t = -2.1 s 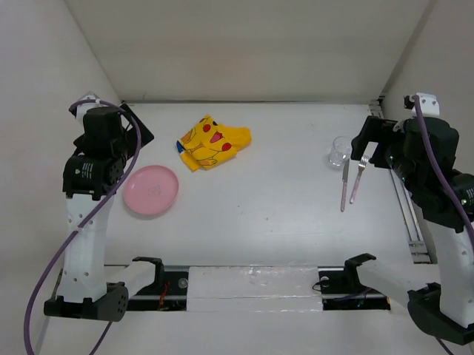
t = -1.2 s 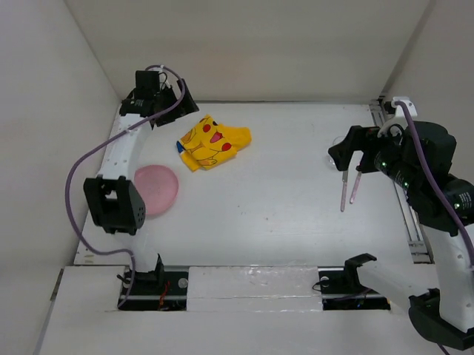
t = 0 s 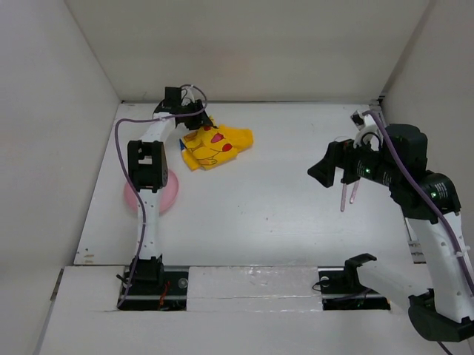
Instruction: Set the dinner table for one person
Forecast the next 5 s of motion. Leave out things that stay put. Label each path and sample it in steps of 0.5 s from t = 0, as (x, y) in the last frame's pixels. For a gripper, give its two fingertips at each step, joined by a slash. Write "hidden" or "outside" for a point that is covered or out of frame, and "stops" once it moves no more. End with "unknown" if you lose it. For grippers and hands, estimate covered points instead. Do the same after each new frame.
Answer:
yellow Pikachu placemat: (215, 144) (207, 112) (224, 168) (229, 180) stops
robot's left gripper: (208, 126)/(213, 124) (206, 87)/(207, 87) (230, 163)/(245, 163) (195, 200)/(220, 188) (201, 212)/(225, 198) (202, 208)/(222, 190) (203, 208)/(224, 191) (200, 208)/(221, 191) (192, 214)/(213, 197) (186, 217)/(199, 206) (191, 201)/(198, 195)
robot's right gripper: (308, 169)/(330, 161) (306, 167)/(328, 159) (301, 168)/(322, 161) (273, 172)/(292, 167) (252, 208)/(271, 209) (253, 208)/(267, 220) (248, 208)/(259, 221) (248, 208)/(253, 216) (251, 207)/(251, 207) (251, 205)/(251, 205) (253, 204)/(253, 204)

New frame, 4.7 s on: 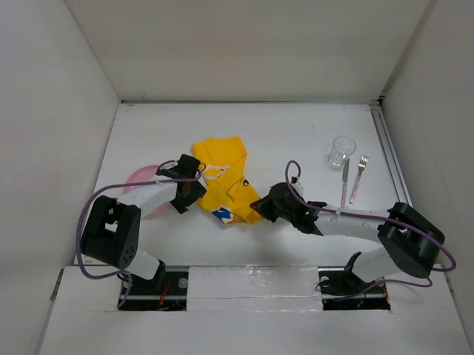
yellow Pikachu placemat: (229, 180) (228, 180) (231, 171) (234, 138) (243, 144) (241, 140) (247, 117) (254, 134) (257, 164) (258, 175) (258, 174)
robot's left gripper: (187, 207)/(199, 197) (194, 200)/(199, 196) (199, 198)/(200, 198) (145, 81)/(145, 80) (152, 118)/(153, 117) (165, 88)/(165, 87) (172, 51)/(172, 50) (197, 148)/(198, 147) (185, 177)/(200, 162) (185, 172)/(200, 155) (198, 183)/(220, 171)
robot's right gripper: (252, 204)/(252, 204) (254, 202)/(254, 202) (256, 197)/(256, 197) (297, 113)/(297, 113) (332, 117)/(332, 117) (321, 102)/(321, 102) (321, 73)/(321, 73) (315, 140)/(315, 140) (311, 157)/(325, 164) (301, 152)/(321, 159) (285, 184)/(308, 187)

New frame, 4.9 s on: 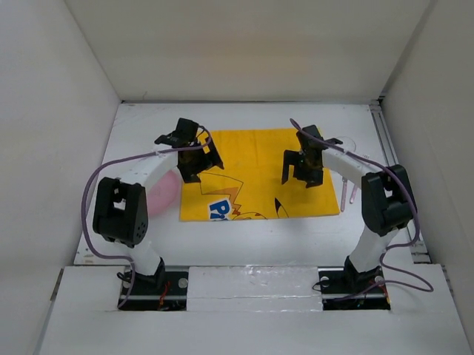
yellow Pikachu placemat: (258, 175) (257, 172) (255, 164) (252, 155) stops
pink plate: (151, 190) (151, 190) (151, 190) (151, 190) (151, 190) (151, 190) (151, 190) (151, 190) (151, 190) (153, 188) (137, 155)
robot's left gripper: (200, 180)/(222, 167) (196, 190)/(218, 179) (195, 179)/(217, 168) (190, 160)/(210, 149) (189, 158)/(209, 147) (189, 154)/(210, 143) (185, 146)/(206, 133) (114, 171)/(129, 146) (129, 212)/(143, 188) (140, 214)/(144, 206) (132, 190)/(132, 189)
robot's right gripper: (284, 183)/(307, 186) (287, 186)/(310, 189) (282, 175)/(304, 179) (280, 168)/(302, 172) (279, 165)/(301, 169) (280, 165)/(301, 168) (280, 153)/(303, 155) (276, 142)/(303, 142) (273, 167)/(297, 165) (283, 158)/(304, 157) (291, 151)/(312, 151)

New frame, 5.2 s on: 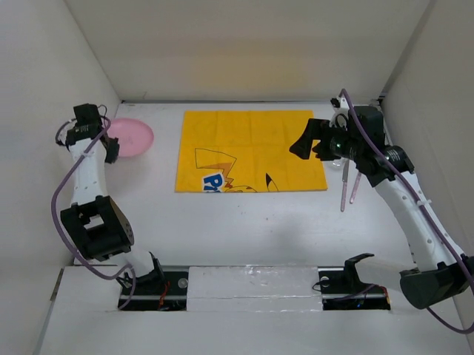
pink plate: (128, 138) (221, 100) (265, 129) (258, 137) (253, 142) stops
clear glass: (341, 151) (341, 151) (341, 151) (341, 151) (341, 151) (341, 151) (341, 151) (341, 151) (331, 120) (308, 116) (300, 116)
robot's left gripper: (115, 157)/(116, 156) (202, 114)/(203, 114) (243, 137)/(244, 137) (234, 153)/(235, 152) (225, 155)/(239, 145) (220, 136)/(240, 122) (200, 151)/(224, 141) (202, 161)/(225, 151) (203, 161)/(226, 152) (201, 174)/(224, 166) (199, 176)/(223, 169)
robot's right gripper: (290, 148)/(311, 148) (300, 136)/(322, 138) (312, 138)/(335, 141) (313, 142)/(335, 146) (313, 147)/(337, 151) (343, 135)/(368, 143) (355, 146)/(370, 152) (350, 153)/(355, 155) (344, 126)/(344, 126) (314, 120)/(314, 120) (308, 117)/(311, 118)

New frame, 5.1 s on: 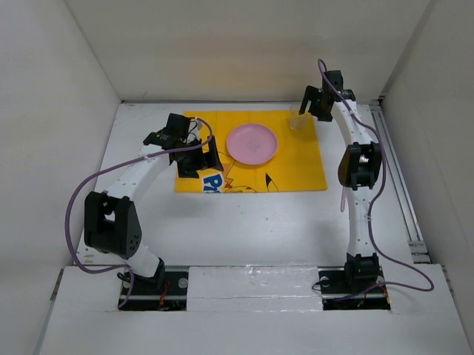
pink-handled knife: (344, 184) (344, 184) (344, 184) (344, 184) (344, 184) (344, 182) (338, 153) (310, 156) (305, 158) stops
robot's left gripper: (199, 176)/(223, 169) (184, 171)/(210, 164) (148, 173)/(170, 156) (163, 181)/(185, 166) (167, 185)/(189, 171) (168, 185)/(190, 172) (172, 186)/(193, 173) (175, 193)/(196, 179) stops
robot's right gripper: (300, 114)/(317, 119) (319, 80)/(342, 89) (344, 167)/(367, 178) (335, 190)/(353, 197) (333, 193)/(349, 199) (341, 193)/(343, 194) (336, 163)/(338, 164) (312, 168)/(314, 168) (306, 170)/(308, 170) (301, 164)/(319, 164) (352, 176)/(375, 186)

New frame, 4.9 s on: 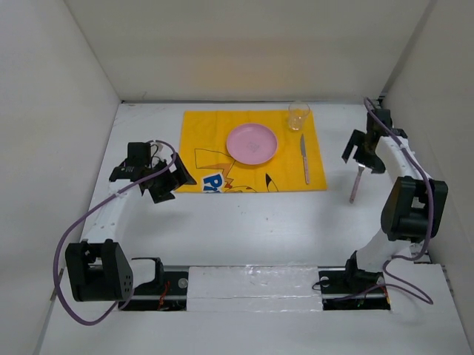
pink-handled fork: (358, 179) (358, 179) (361, 178) (267, 143) (201, 154) (201, 158) stops
robot's left gripper: (174, 195)/(195, 182) (170, 192)/(192, 180) (171, 194)/(193, 181) (160, 193)/(179, 173) (164, 202)/(183, 182) (165, 201)/(185, 183) (166, 202)/(186, 185) (167, 201)/(187, 184) (167, 199)/(188, 183) (147, 157)/(170, 139) (127, 152)/(151, 130)
robot's right gripper: (347, 163)/(371, 173) (352, 186)/(368, 195) (357, 188)/(358, 188) (265, 152)/(266, 152) (200, 162)/(201, 162) (201, 169)/(202, 169) (201, 169)/(202, 169) (200, 169)/(204, 170) (190, 165)/(210, 169) (221, 125)/(246, 128) (376, 139)/(409, 151)

